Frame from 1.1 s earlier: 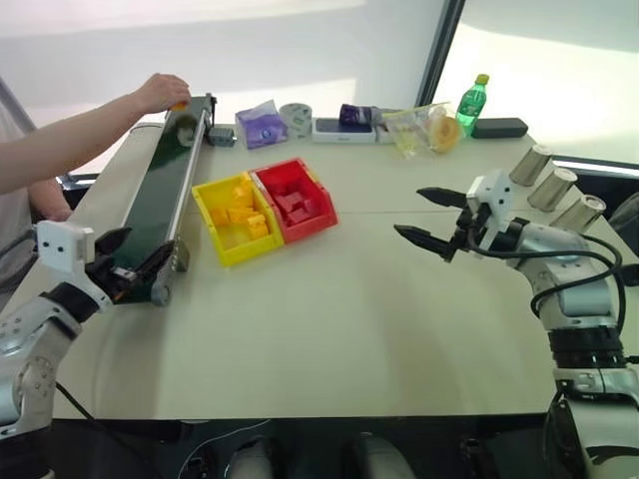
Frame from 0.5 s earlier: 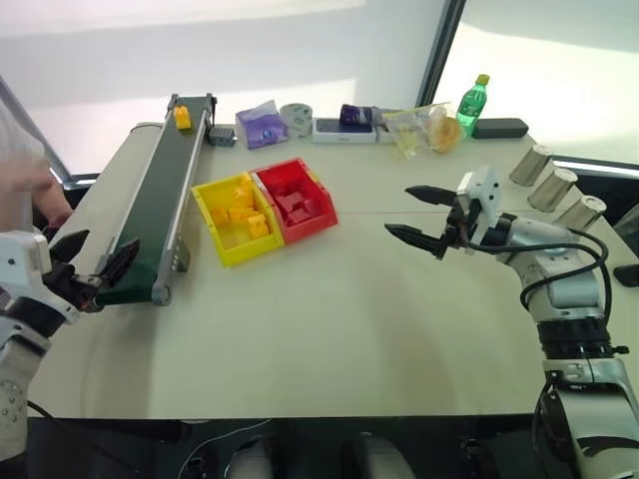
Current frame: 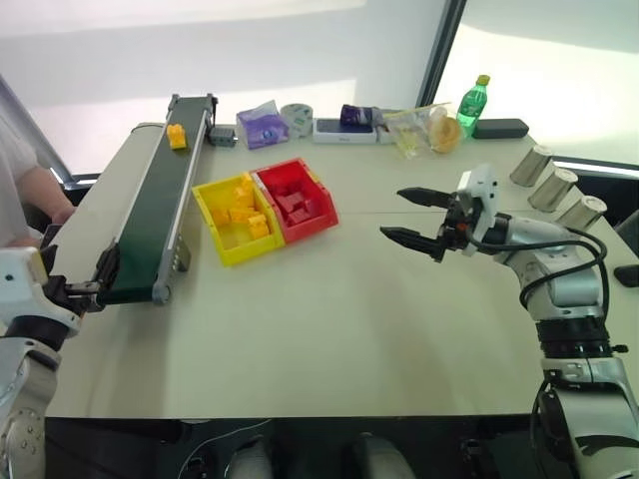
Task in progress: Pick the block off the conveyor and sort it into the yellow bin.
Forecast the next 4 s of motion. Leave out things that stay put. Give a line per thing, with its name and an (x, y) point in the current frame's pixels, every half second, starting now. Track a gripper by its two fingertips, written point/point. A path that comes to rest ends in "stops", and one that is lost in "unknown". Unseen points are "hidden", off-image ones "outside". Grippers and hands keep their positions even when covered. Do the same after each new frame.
yellow toy block: (176, 137) (169, 157) (162, 180) (154, 204) (151, 209) (148, 208) (163, 203) (229, 199) (228, 238)
left gripper: (56, 245)/(117, 244) (56, 251)/(118, 245) (67, 253)/(129, 246) (78, 254)/(140, 247) (98, 234)/(148, 230) (116, 218)/(155, 215) (147, 201)/(177, 200) (209, 185)/(239, 182) (166, 189)/(217, 190)
right gripper: (396, 193)/(379, 229) (394, 201)/(378, 238) (392, 211)/(377, 250) (389, 222)/(375, 261) (390, 219)/(375, 259) stops

